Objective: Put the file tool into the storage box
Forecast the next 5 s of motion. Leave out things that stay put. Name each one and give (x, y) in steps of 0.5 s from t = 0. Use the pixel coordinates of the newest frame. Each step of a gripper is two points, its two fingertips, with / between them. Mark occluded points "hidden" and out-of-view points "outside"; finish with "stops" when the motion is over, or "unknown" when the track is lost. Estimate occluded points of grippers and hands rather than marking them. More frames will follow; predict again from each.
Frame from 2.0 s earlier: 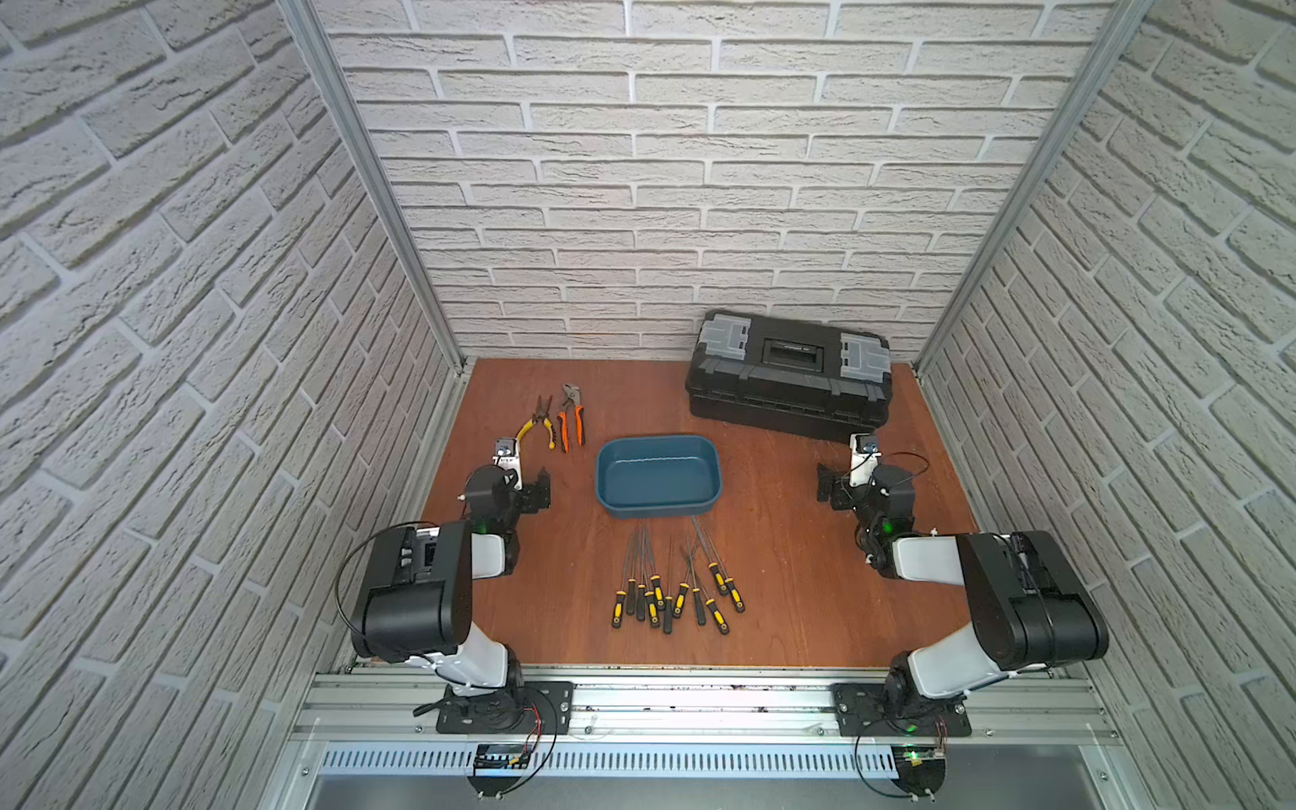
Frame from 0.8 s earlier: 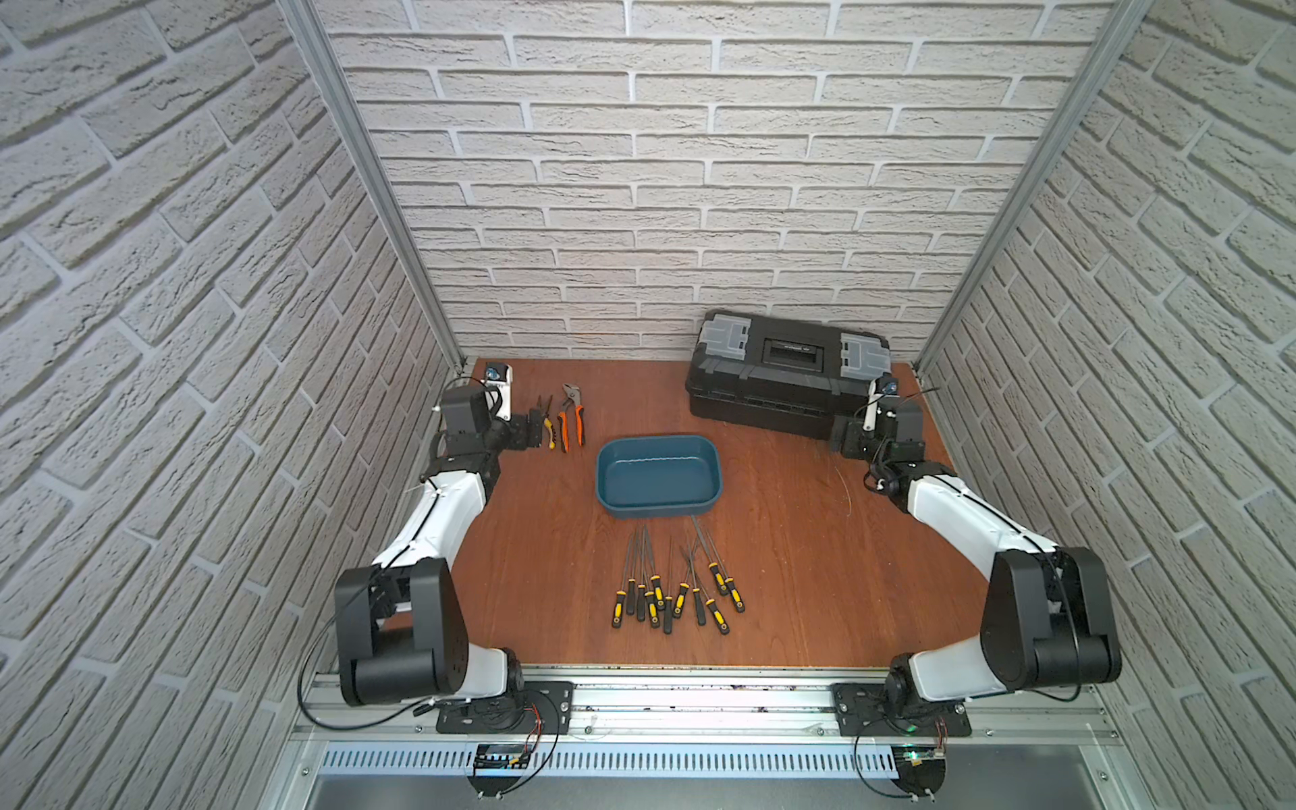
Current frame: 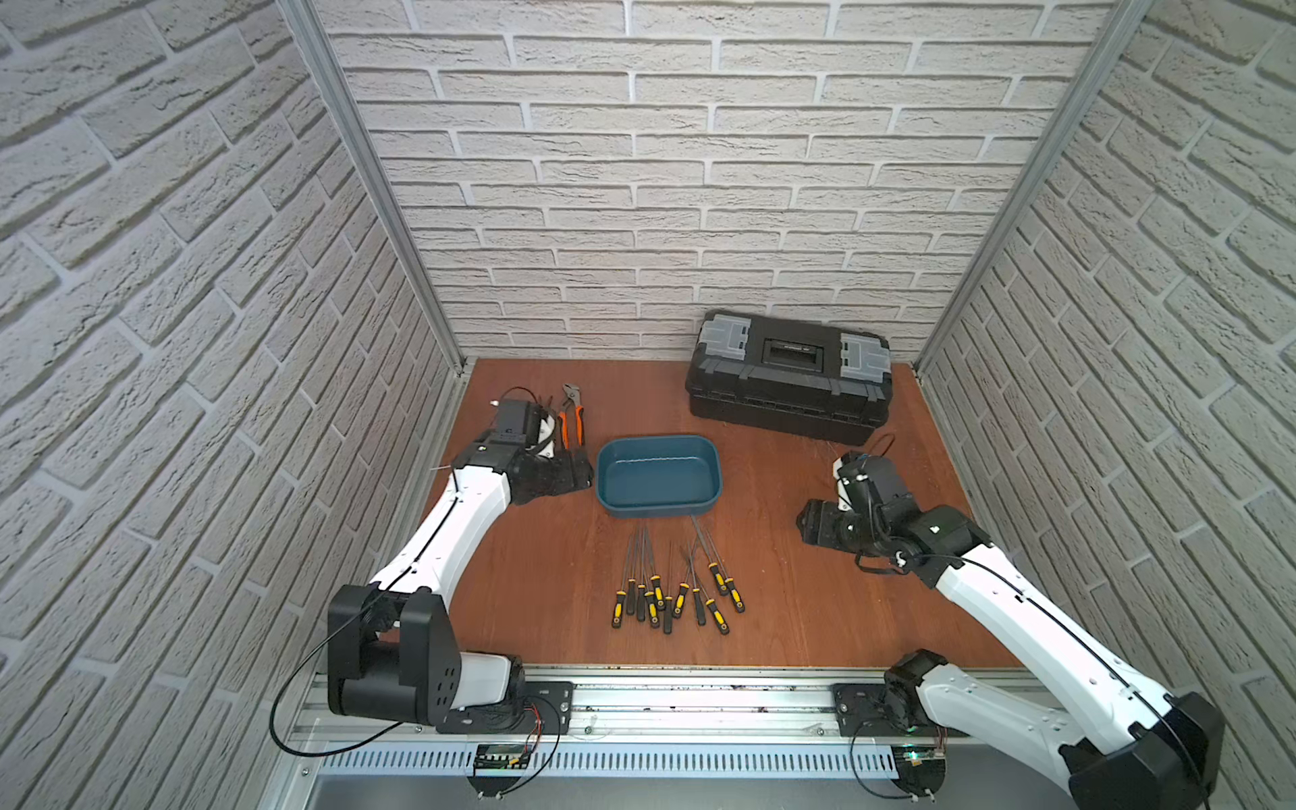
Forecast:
file with black and yellow handle: (723, 571) (723, 571) (723, 571) (723, 571) (726, 571) (745, 558) (747, 498) (674, 457) (653, 471) (652, 480) hidden
robot's left gripper: (547, 486)/(593, 474) (573, 507)/(621, 503) (564, 505)/(613, 499) (566, 500)/(615, 493) (566, 490)/(615, 483) (558, 469)/(607, 459) (541, 465)/(590, 450) (519, 471)/(566, 450) (520, 478)/(568, 457) (525, 482)/(572, 461) (534, 483)/(581, 464)
robot's right gripper: (797, 522)/(833, 529) (735, 587)/(762, 579) (722, 587)/(745, 581) (731, 602)/(752, 596) (740, 598)/(748, 596) (766, 588)/(774, 585) (764, 529)/(772, 526) (690, 476)/(695, 470) (680, 492)/(683, 485) (684, 501)/(686, 494) (682, 491)/(690, 470)

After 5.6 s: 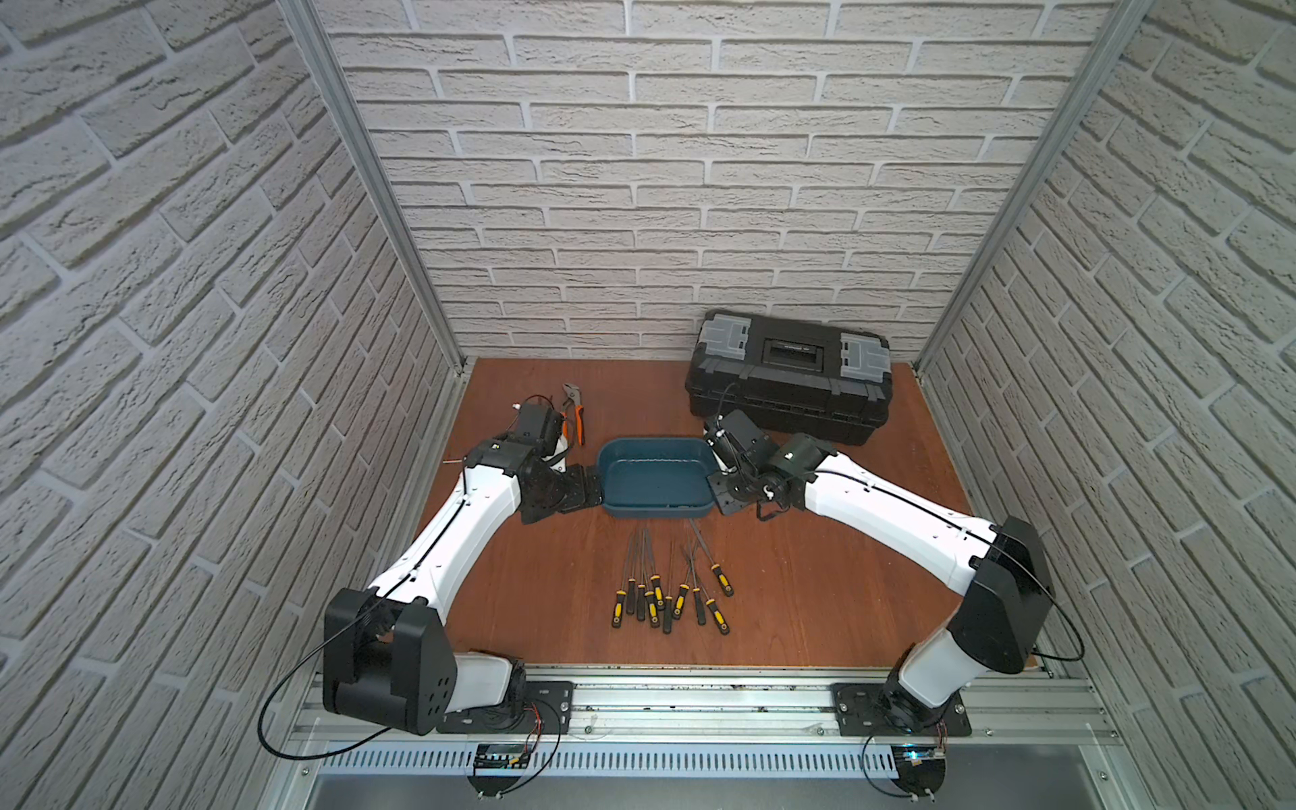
file with black and yellow handle: (715, 561) (715, 561) (715, 561) (715, 561) (716, 561) (725, 564) (733, 567) (734, 562) (709, 529) (684, 495) (663, 471)
robot's left gripper: (555, 510)/(604, 497) (570, 517)/(619, 507) (564, 513)/(614, 503) (559, 510)/(609, 500) (558, 510)/(609, 502) (558, 507)/(609, 501) (559, 506)/(610, 500) (565, 496)/(615, 489) (575, 471)/(624, 459) (563, 459)/(612, 445) (545, 465)/(595, 448)
robot's right gripper: (714, 494)/(736, 484) (737, 565)/(769, 558) (721, 580)/(748, 572) (712, 587)/(732, 579) (718, 586)/(727, 582) (719, 588)/(726, 585) (740, 600)/(746, 597) (758, 592)/(765, 588) (753, 537)/(761, 533) (713, 499)/(719, 494) (692, 496)/(695, 490)

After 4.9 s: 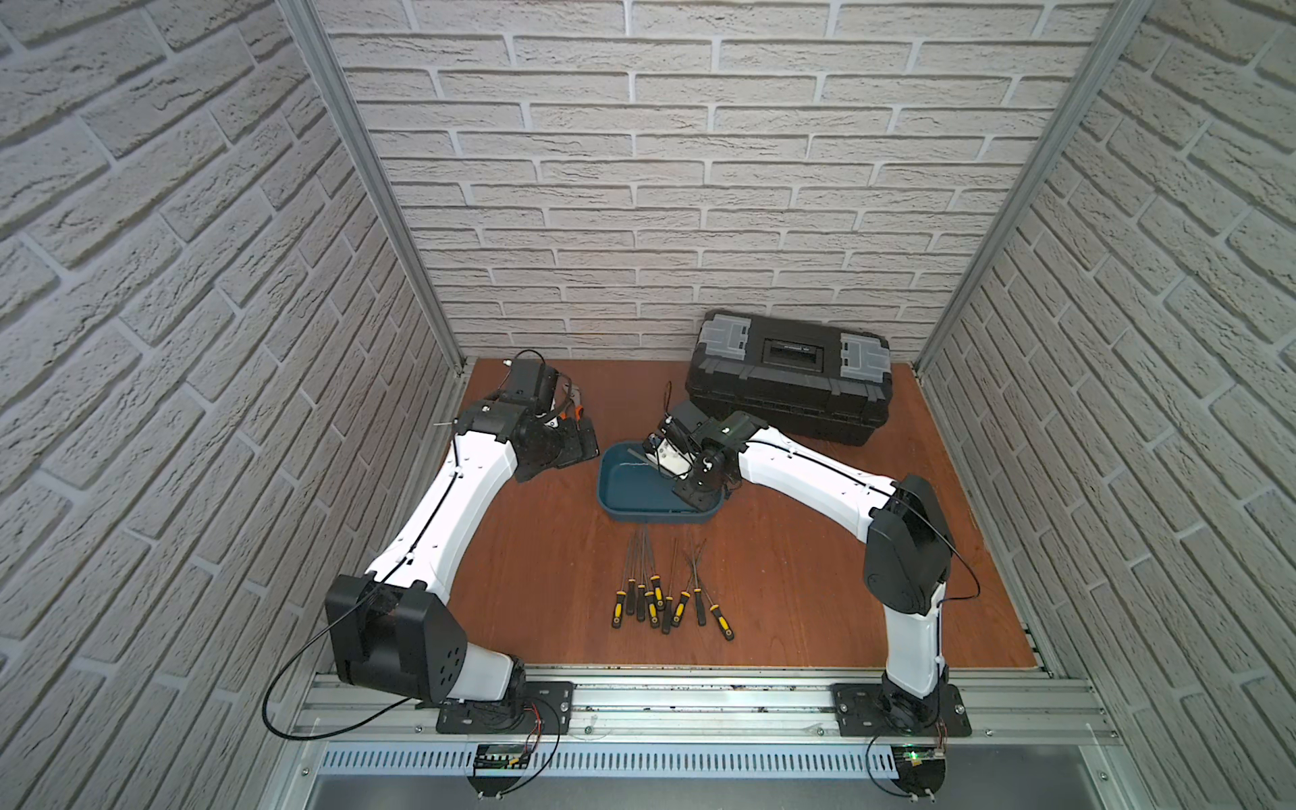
file with black and yellow handle: (664, 468) (660, 482) (662, 490) stops
robot's left gripper: (545, 464)/(594, 448) (546, 469)/(596, 452) (553, 475)/(602, 457) (556, 480)/(606, 462) (592, 500)/(642, 490) (566, 514)/(615, 502) (551, 519)/(596, 498) (556, 520)/(601, 499) (566, 513)/(612, 496) (569, 501)/(616, 487) (571, 501)/(619, 488)
robot's right gripper: (692, 493)/(696, 487) (689, 502)/(692, 495) (681, 505)/(687, 491) (685, 486)/(700, 471) (729, 535)/(749, 530) (722, 599)/(745, 594) (713, 616)/(735, 610) (707, 621)/(726, 614) (712, 624)/(729, 617) (729, 623)/(735, 620) (753, 612)/(760, 609)

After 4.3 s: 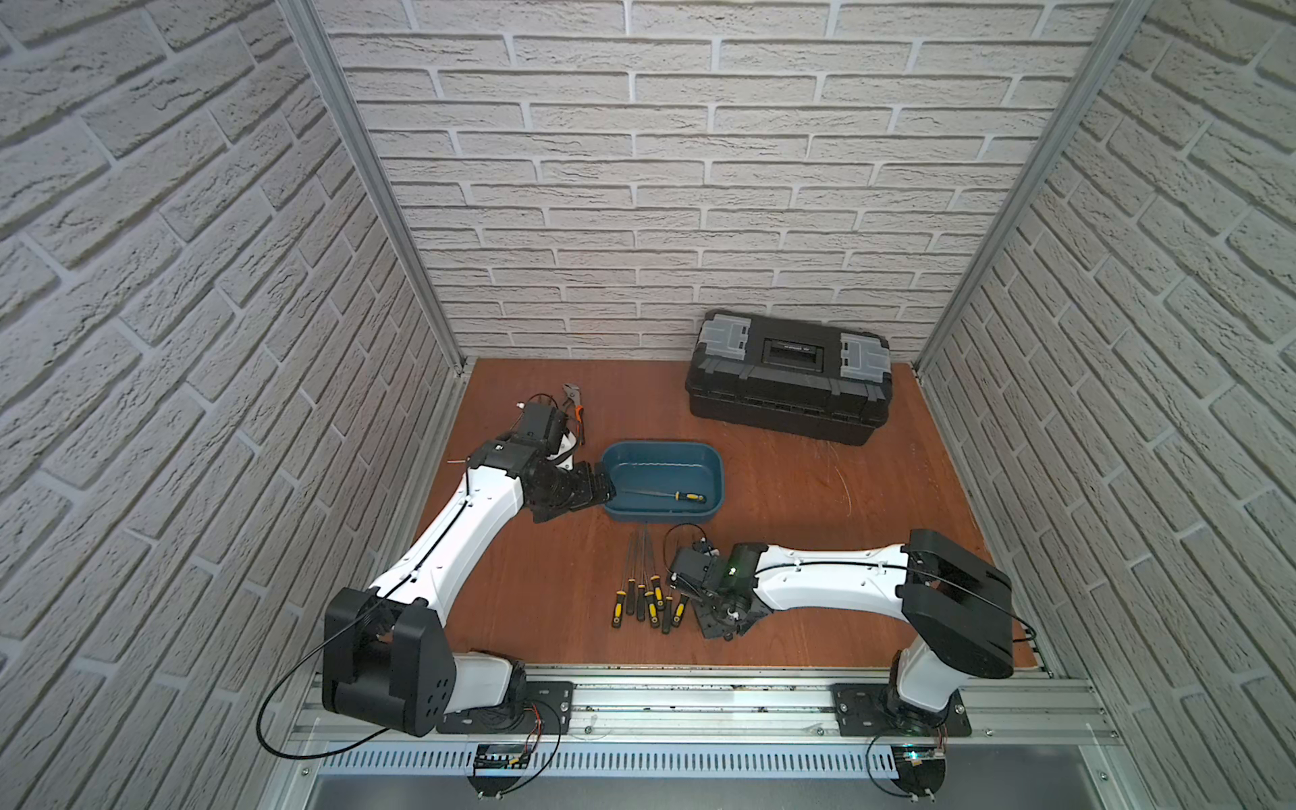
file with black and yellow handle: (709, 597) (723, 592) (733, 570) (722, 486) (678, 453) (660, 461) (660, 473) stops
robot's left gripper: (568, 508)/(615, 493) (570, 501)/(617, 488) (572, 496)/(619, 483) (575, 490)/(623, 479) (553, 512)/(605, 498) (554, 520)/(607, 505) (562, 518)/(615, 504) (565, 514)/(617, 500) (571, 507)/(623, 495) (592, 497)/(639, 487) (589, 519)/(636, 509)
robot's right gripper: (716, 622)/(724, 619) (746, 620)/(752, 617) (764, 595)/(771, 592) (743, 508)/(749, 505) (688, 481)/(692, 477) (684, 480)/(686, 474) (681, 487)/(683, 482) (678, 492)/(682, 480) (688, 469)/(701, 459) (719, 535)/(739, 528) (731, 589)/(752, 585)

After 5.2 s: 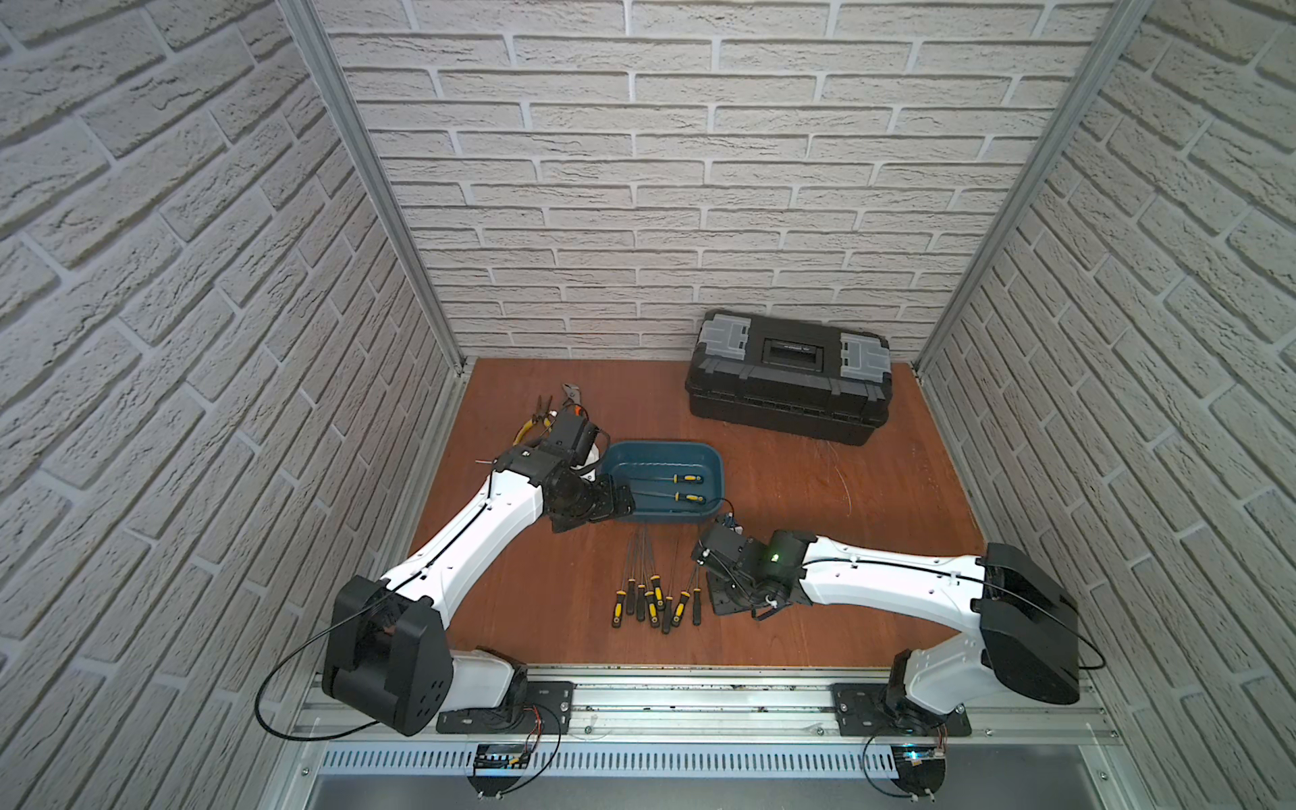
file with black and yellow handle: (699, 579) (699, 579) (699, 579) (702, 580) (713, 575) (727, 561) (725, 499) (676, 460) (660, 468) (655, 476) (656, 478)
robot's left gripper: (587, 520)/(635, 508) (581, 523)/(629, 511) (577, 524)/(627, 513) (579, 524)/(628, 513) (576, 527)/(626, 516) (582, 495)/(632, 486) (581, 471)/(629, 461) (556, 466)/(604, 449) (541, 482)/(590, 460) (553, 495)/(604, 474) (558, 499)/(609, 478)
robot's right gripper: (712, 598)/(733, 594) (690, 605)/(710, 600) (693, 606)/(711, 600) (708, 613)/(725, 609) (714, 613)/(721, 611) (744, 594)/(751, 592) (746, 520)/(753, 518) (691, 482)/(695, 476) (680, 490)/(682, 484) stops

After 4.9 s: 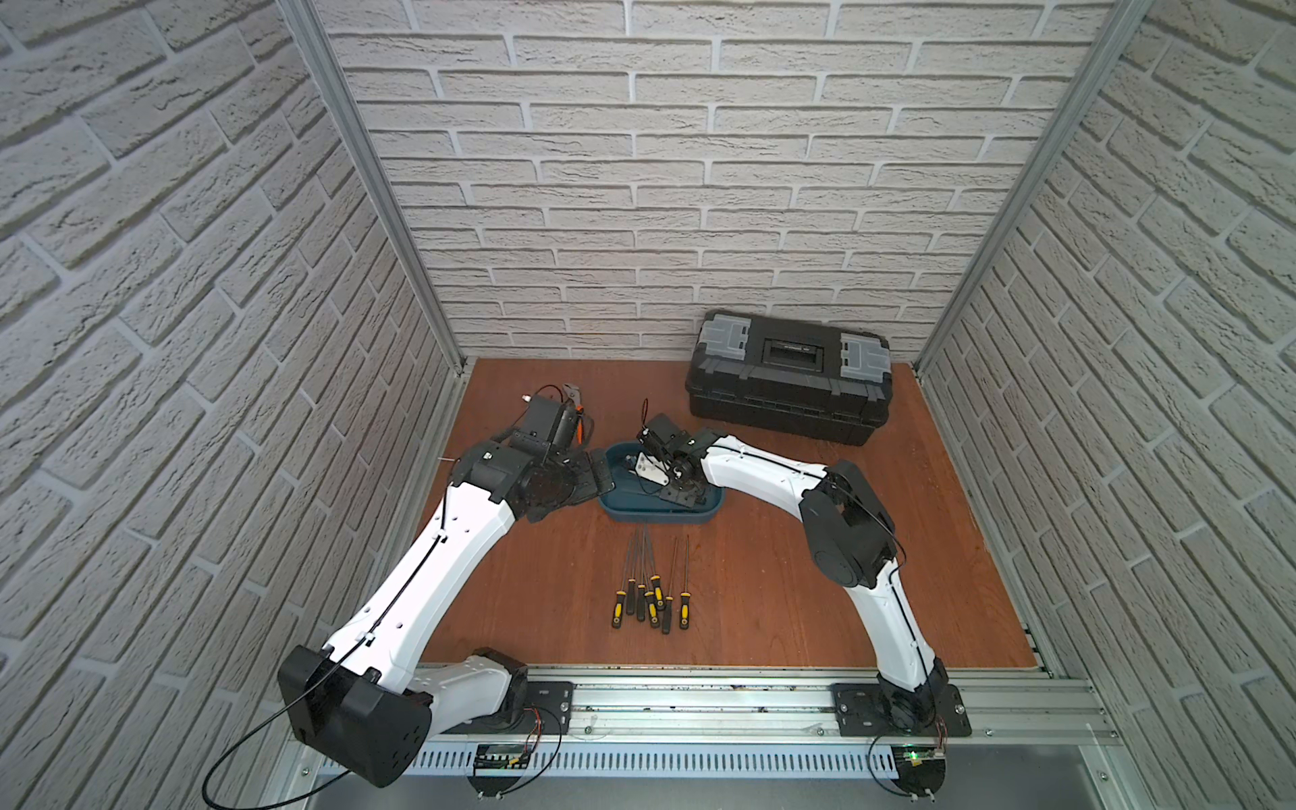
robot's left gripper: (557, 499)/(609, 478) (555, 497)/(607, 476) (529, 496)/(582, 472) (532, 503)/(581, 480) (556, 495)/(603, 477) (561, 505)/(606, 487) stops
robot's right gripper: (678, 488)/(681, 479) (678, 493)/(688, 472) (662, 471)/(682, 455) (679, 480)/(705, 472) (686, 549)/(711, 544) (685, 590)/(709, 589) (675, 597)/(698, 595) (681, 607)/(703, 604) (691, 613)/(712, 608) (695, 611)/(709, 607) (706, 614)/(714, 612)

